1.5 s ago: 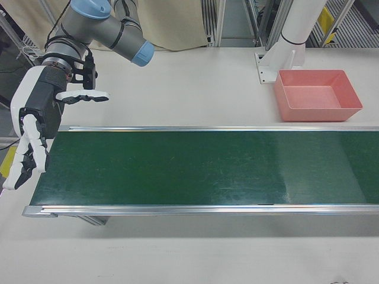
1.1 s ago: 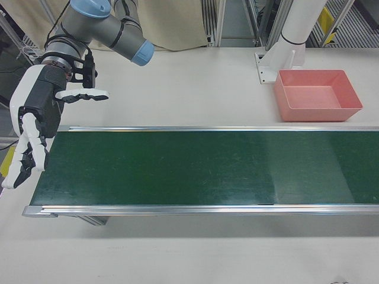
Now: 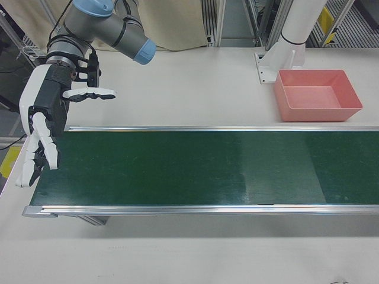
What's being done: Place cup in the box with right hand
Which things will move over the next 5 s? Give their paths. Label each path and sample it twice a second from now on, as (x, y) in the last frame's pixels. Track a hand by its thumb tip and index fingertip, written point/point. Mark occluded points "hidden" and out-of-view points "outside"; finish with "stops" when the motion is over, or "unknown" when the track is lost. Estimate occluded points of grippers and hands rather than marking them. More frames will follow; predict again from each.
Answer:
white five-fingered robot hand: (115, 95)/(54, 169) (122, 96)/(66, 168) (129, 97)/(77, 167) (136, 98)/(89, 166) (148, 102)/(109, 170) (160, 106)/(129, 174) (171, 110)/(146, 178) (174, 122)/(148, 189) (177, 133)/(151, 199) (180, 138)/(154, 200) (179, 134)/(152, 197)

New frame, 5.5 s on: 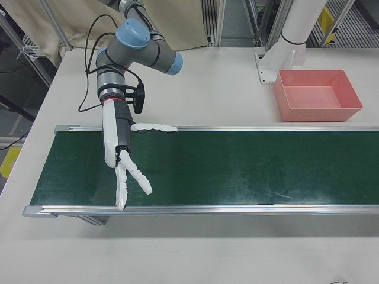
blue plastic cup: hidden hidden hidden hidden hidden hidden (378, 162) (371, 162) (361, 161) (350, 161) (337, 160)
white five-fingered robot hand: (177, 130)/(150, 193) (179, 132)/(153, 194) (180, 134)/(156, 194) (182, 135)/(161, 193) (188, 134)/(169, 193) (194, 131)/(178, 194) (200, 129)/(187, 195) (203, 128)/(190, 195) (204, 127)/(192, 195) (205, 127)/(193, 195) (206, 127)/(196, 195)

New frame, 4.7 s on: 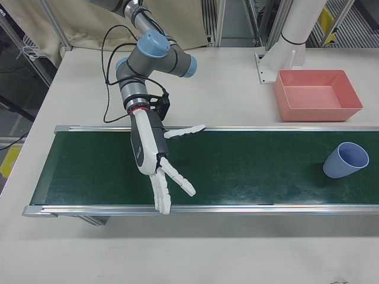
blue plastic cup: (346, 160) (331, 160) (317, 160) (303, 160) (290, 160) (276, 159) (263, 159) (249, 159) (235, 159) (222, 159) (211, 159)
white five-fingered robot hand: (205, 127)/(194, 195) (207, 128)/(197, 195) (210, 128)/(201, 195) (214, 129)/(205, 195) (217, 130)/(209, 194) (221, 132)/(213, 193) (224, 134)/(217, 191) (226, 135)/(219, 190) (227, 136)/(221, 190) (228, 137)/(222, 189) (223, 147)/(222, 188)

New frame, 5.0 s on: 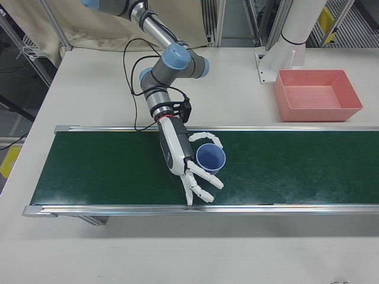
blue plastic cup: (210, 159) (221, 135) (234, 111) (265, 83) (297, 54) (318, 38) (314, 46) (311, 55) (308, 61) (306, 60) (310, 80)
white five-fingered robot hand: (222, 148)/(222, 188) (235, 125)/(240, 160) (249, 101)/(260, 132) (274, 72)/(292, 98) (299, 44)/(324, 64) (316, 26)/(345, 43) (313, 34)/(341, 52) (311, 42)/(336, 62) (308, 48)/(333, 69) (307, 46)/(330, 70) (307, 41)/(330, 71)

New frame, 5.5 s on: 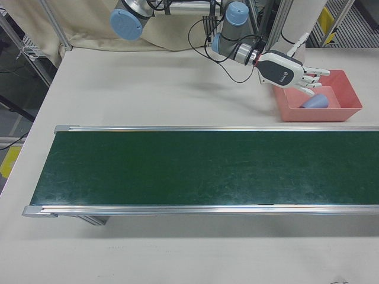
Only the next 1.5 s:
white five-fingered robot hand: (308, 34)/(330, 73) (262, 65)/(265, 116) (215, 96)/(200, 158) (188, 114)/(162, 183)

